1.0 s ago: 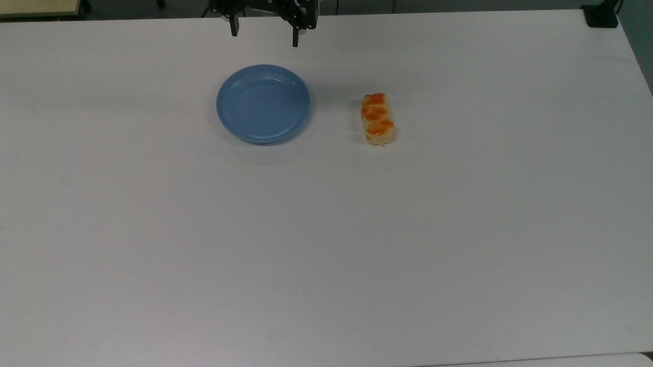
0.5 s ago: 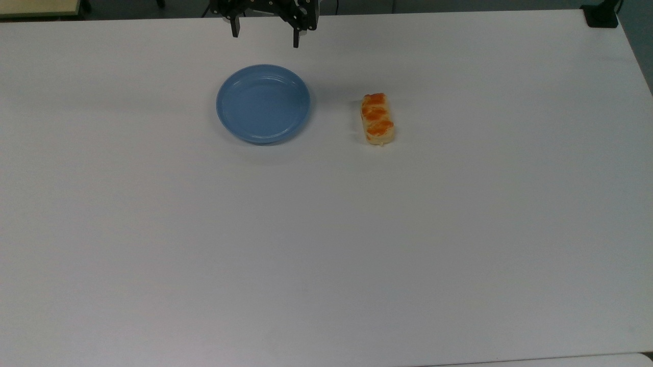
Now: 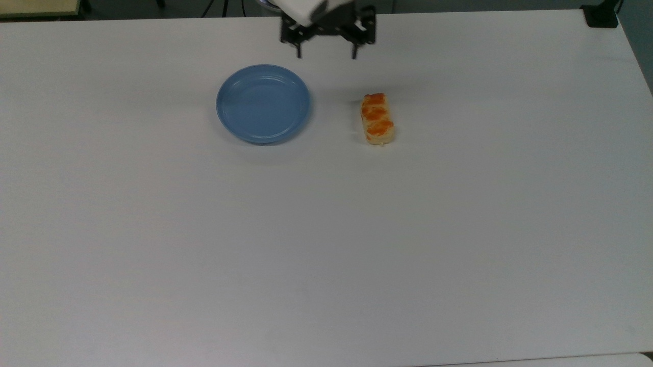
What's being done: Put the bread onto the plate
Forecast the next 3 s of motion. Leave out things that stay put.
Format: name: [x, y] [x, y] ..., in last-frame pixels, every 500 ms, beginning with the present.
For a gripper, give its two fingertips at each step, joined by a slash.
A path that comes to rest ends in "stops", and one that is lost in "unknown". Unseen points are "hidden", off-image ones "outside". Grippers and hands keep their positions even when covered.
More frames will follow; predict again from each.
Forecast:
golden bread roll: [377, 119] [377, 119] [377, 118] [377, 112] [317, 104] [271, 103] [262, 104]
robot gripper: [299, 57]/[354, 58] [351, 108]/[397, 106] [357, 118]/[398, 115] [363, 112]/[390, 109] [306, 104]/[329, 101] [259, 103]/[282, 100] [242, 100]/[278, 95]

